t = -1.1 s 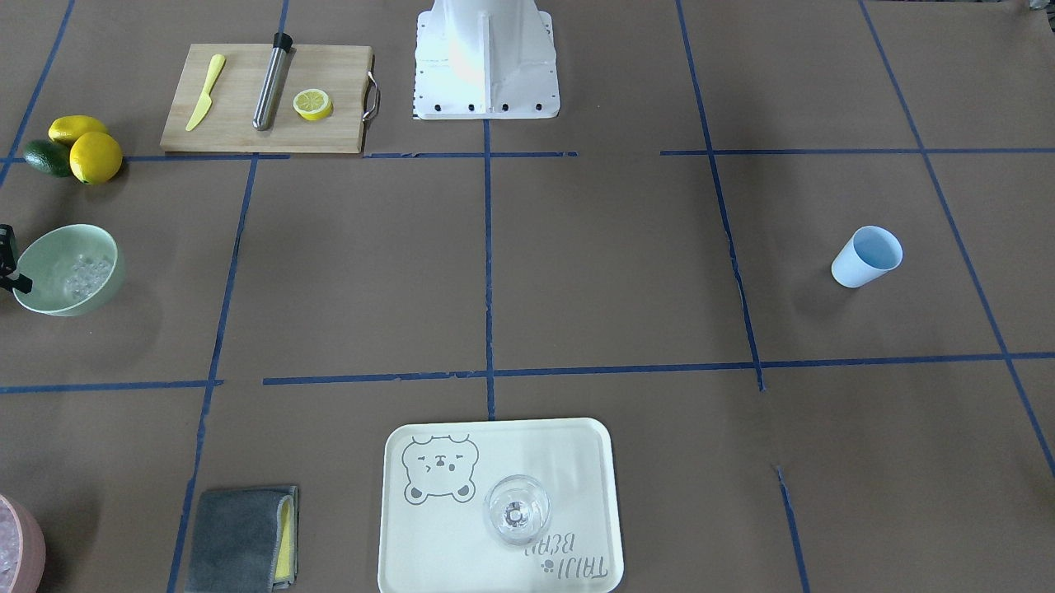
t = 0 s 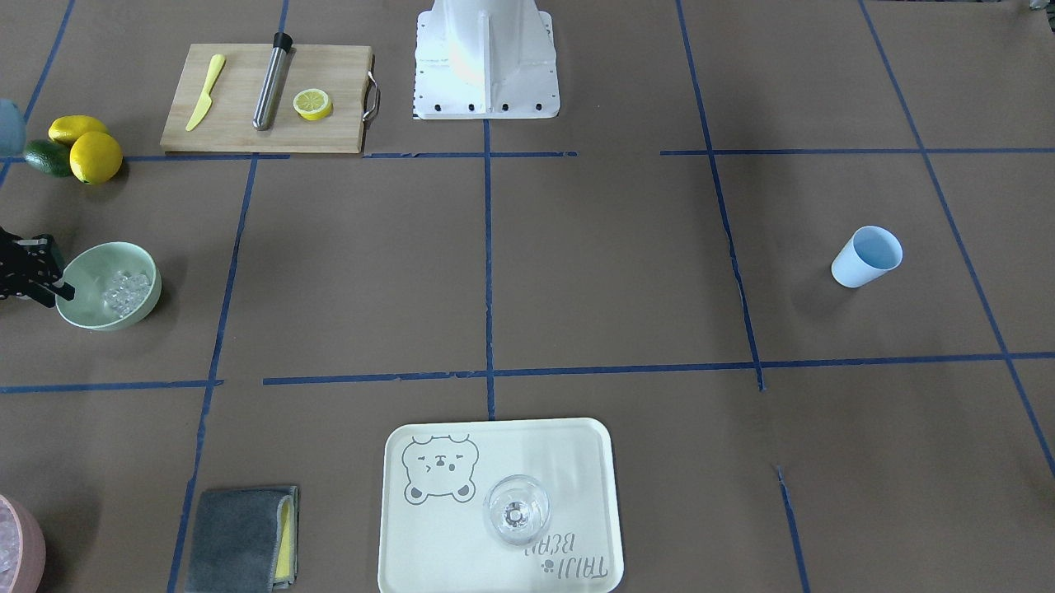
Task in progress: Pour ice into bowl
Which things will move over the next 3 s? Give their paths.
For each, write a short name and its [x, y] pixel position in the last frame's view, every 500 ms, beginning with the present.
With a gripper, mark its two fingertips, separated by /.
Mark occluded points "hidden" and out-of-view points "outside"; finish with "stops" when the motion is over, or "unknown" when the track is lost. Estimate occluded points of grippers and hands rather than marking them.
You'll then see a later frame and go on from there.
robot's right gripper: [48, 294]/[8, 310] outside outside outside outside outside outside

